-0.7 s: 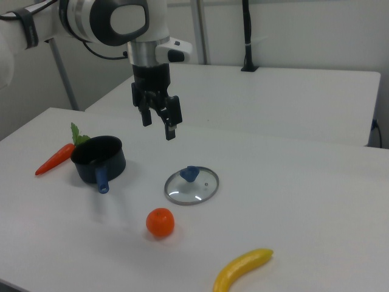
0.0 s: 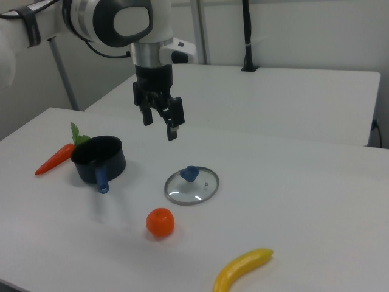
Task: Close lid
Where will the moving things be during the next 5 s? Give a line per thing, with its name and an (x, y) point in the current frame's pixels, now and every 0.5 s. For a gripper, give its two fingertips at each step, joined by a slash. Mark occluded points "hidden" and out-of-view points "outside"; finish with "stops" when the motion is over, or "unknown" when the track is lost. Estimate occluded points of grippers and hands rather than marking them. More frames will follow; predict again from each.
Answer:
gripper: (171, 138)/(149, 125) (172, 138)/(150, 125) (173, 137)/(151, 124) (174, 137)/(151, 124) (210, 152)/(188, 136) (232, 174)/(211, 159) (227, 178)/(206, 162) (198, 170)/(181, 157) (196, 173)/(180, 160) (197, 173)/(180, 161) (197, 179)/(181, 168)

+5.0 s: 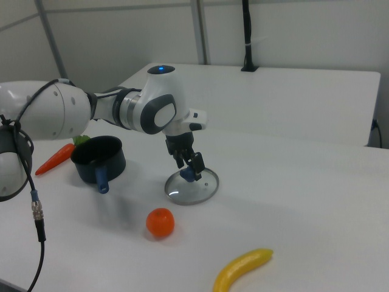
glass lid with blue knob: (191, 186) (190, 174) (189, 163) (182, 152) (138, 145) (95, 138) (94, 143) (94, 147) stops
gripper: (197, 179)/(181, 168) (197, 181)/(184, 173) (196, 176)/(186, 168) (189, 145)/(178, 137) (131, 132)/(122, 124) (97, 132)/(87, 126) (92, 142)/(83, 136) (95, 142)/(86, 136) (97, 143)/(87, 137) (100, 126)/(86, 117) (129, 115)/(111, 107)

